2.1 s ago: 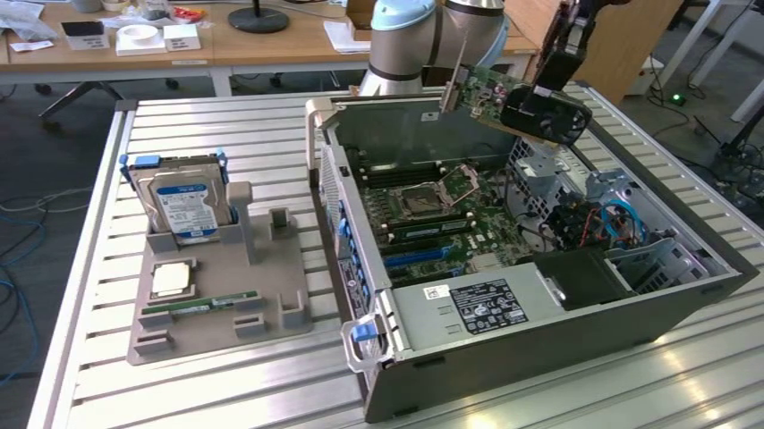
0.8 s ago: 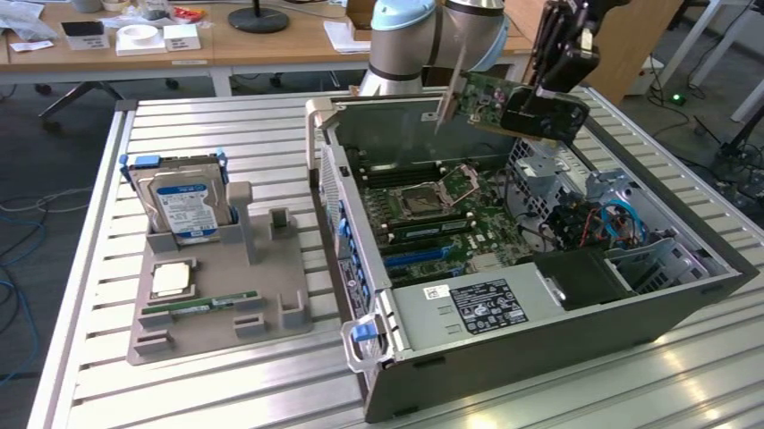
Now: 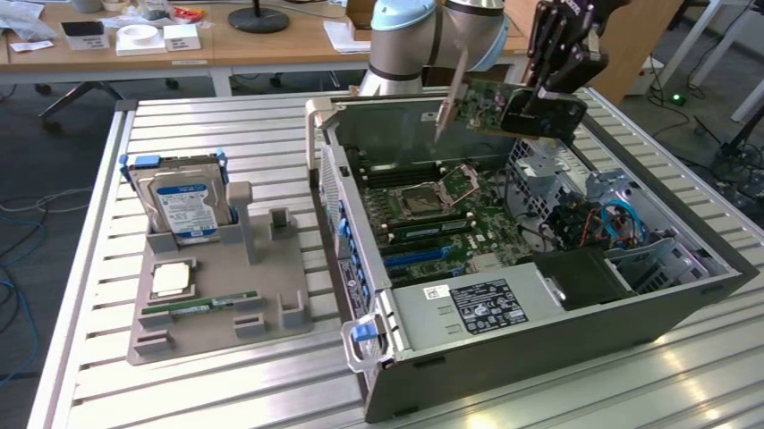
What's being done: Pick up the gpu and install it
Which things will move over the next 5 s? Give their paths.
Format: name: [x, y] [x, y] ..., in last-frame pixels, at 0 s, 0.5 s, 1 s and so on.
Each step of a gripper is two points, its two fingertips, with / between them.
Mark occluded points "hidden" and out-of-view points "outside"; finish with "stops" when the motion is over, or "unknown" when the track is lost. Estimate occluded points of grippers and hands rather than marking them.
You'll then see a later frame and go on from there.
green graphics card with black fan: [513, 108] [512, 110] [511, 111] [510, 114] [510, 115] [509, 115] [509, 115] [509, 116] [507, 118] [506, 120] [504, 125]
gripper: [528, 105]/[532, 114] [527, 106]/[532, 115] [526, 107]/[532, 115] [525, 107]/[533, 116] [525, 108]/[533, 117] [524, 109]/[533, 117] [524, 109]/[533, 117] [524, 109]/[533, 117] [524, 109]/[531, 118] [521, 113]/[528, 121] [518, 118]/[525, 126]

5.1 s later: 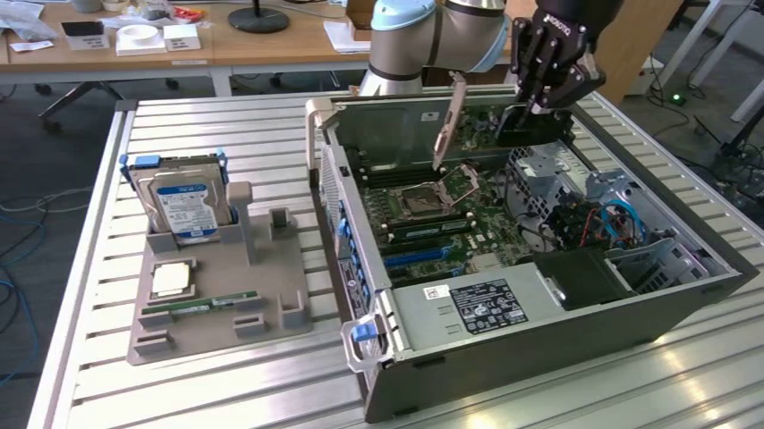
green graphics card with black fan: [504, 126] [502, 130] [500, 132] [500, 133] [499, 134] [499, 134] [499, 136] [497, 140] [496, 144] stops
gripper: [517, 119]/[524, 128] [514, 124]/[521, 133] [514, 125]/[520, 134] [513, 126]/[520, 135] [513, 128]/[519, 137] [513, 128]/[519, 137] [513, 128]/[519, 137] [511, 131]/[518, 140] [509, 137]/[516, 146] stops

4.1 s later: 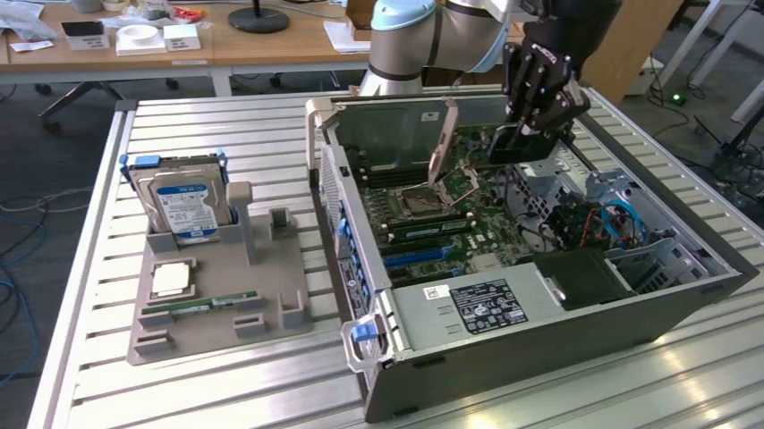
green graphics card with black fan: [495, 145] [495, 146] [494, 147] [493, 147] [492, 148] [491, 149] [489, 151] [488, 151] [488, 152] stops
gripper: [509, 138]/[515, 147] [508, 140]/[514, 149] [508, 140]/[514, 149] [507, 140]/[513, 149] [505, 141]/[511, 150] [503, 141]/[509, 150] [501, 143]/[508, 152] [501, 144]/[507, 152] [501, 144]/[507, 152] [500, 145]/[506, 154] [498, 149]/[504, 158]

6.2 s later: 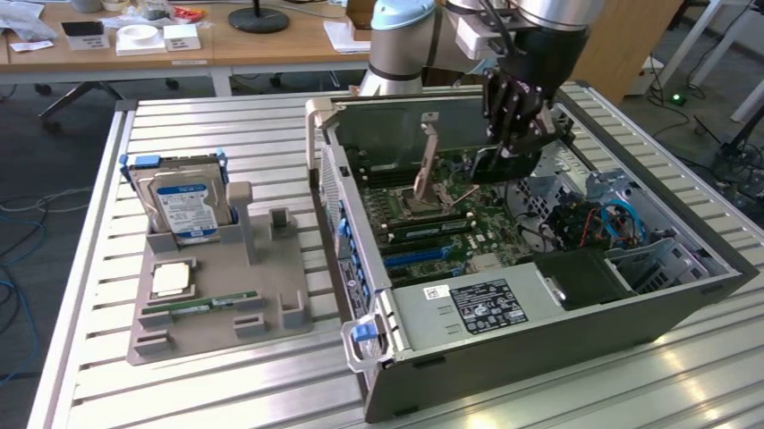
green graphics card with black fan: [479, 164] [474, 169] [471, 172] [470, 174] [469, 176] [469, 177] [467, 180] [466, 182] stops
gripper: [491, 159]/[497, 168] [487, 162]/[493, 171] [484, 165]/[490, 174] [482, 168]/[488, 176] [482, 168]/[488, 177] [482, 169]/[487, 178] [480, 172]/[486, 181] [479, 174]/[485, 183] stops

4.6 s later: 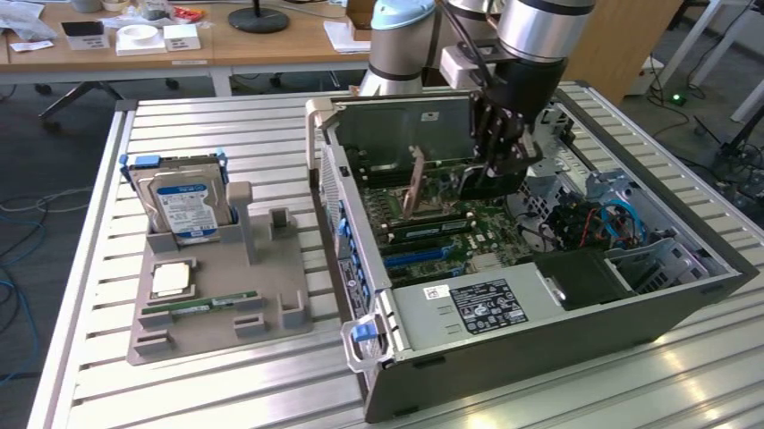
green graphics card with black fan: [464, 185] [464, 187] [463, 189] [462, 191] [460, 193] [459, 193] [458, 194] [457, 195] stops
gripper: [479, 176]/[484, 185] [478, 179]/[483, 188] [477, 180]/[482, 189] [476, 182]/[482, 192] [476, 185]/[481, 194] [475, 185]/[480, 194] [469, 186]/[474, 195] [470, 187]/[475, 196] [471, 189]/[476, 198] stops

